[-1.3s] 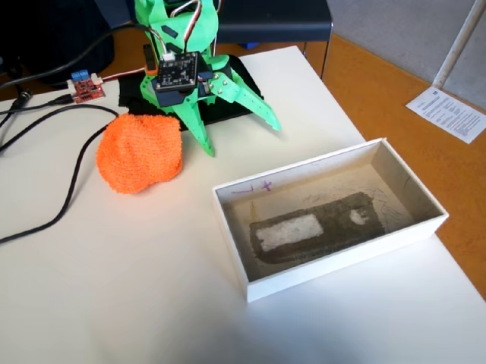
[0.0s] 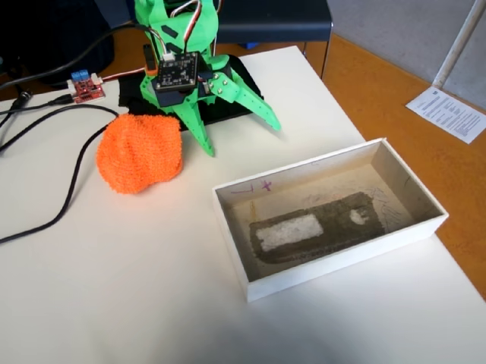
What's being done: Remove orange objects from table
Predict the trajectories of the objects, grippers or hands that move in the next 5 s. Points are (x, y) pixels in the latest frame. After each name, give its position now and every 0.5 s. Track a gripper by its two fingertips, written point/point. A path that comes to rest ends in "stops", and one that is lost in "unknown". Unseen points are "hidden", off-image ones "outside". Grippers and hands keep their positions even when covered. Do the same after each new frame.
orange knitted cloth: (140, 152) (140, 152) (140, 152) (140, 152) (140, 152) (140, 152) (142, 150) (139, 145) (87, 170) (69, 188) (183, 180)
green gripper: (213, 156)/(279, 130) (213, 156)/(279, 130) (201, 154)/(283, 124) (172, 150)/(294, 109) (143, 145)/(305, 94) (126, 155)/(245, 133) (122, 162)/(180, 170) (142, 152)/(157, 155) (80, 166)/(94, 174) (54, 178)/(67, 186) (175, 176)/(189, 172)

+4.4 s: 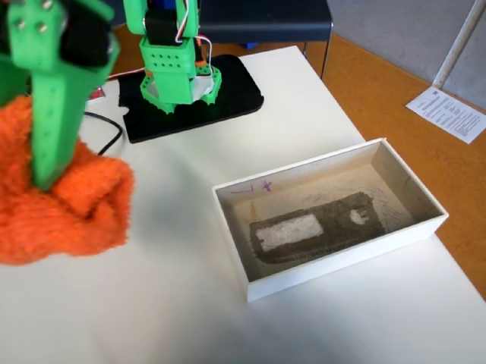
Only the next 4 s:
orange knitted cloth: (46, 190) (160, 182) (275, 174) (344, 157) (332, 170) (315, 184) hidden hidden hidden
green gripper: (30, 178)/(43, 189) (151, 176)/(164, 175) (271, 174)/(286, 161) (341, 158)/(357, 140) (329, 170)/(345, 152) (312, 184)/(328, 165) outside outside (191, 184)/(289, 150)

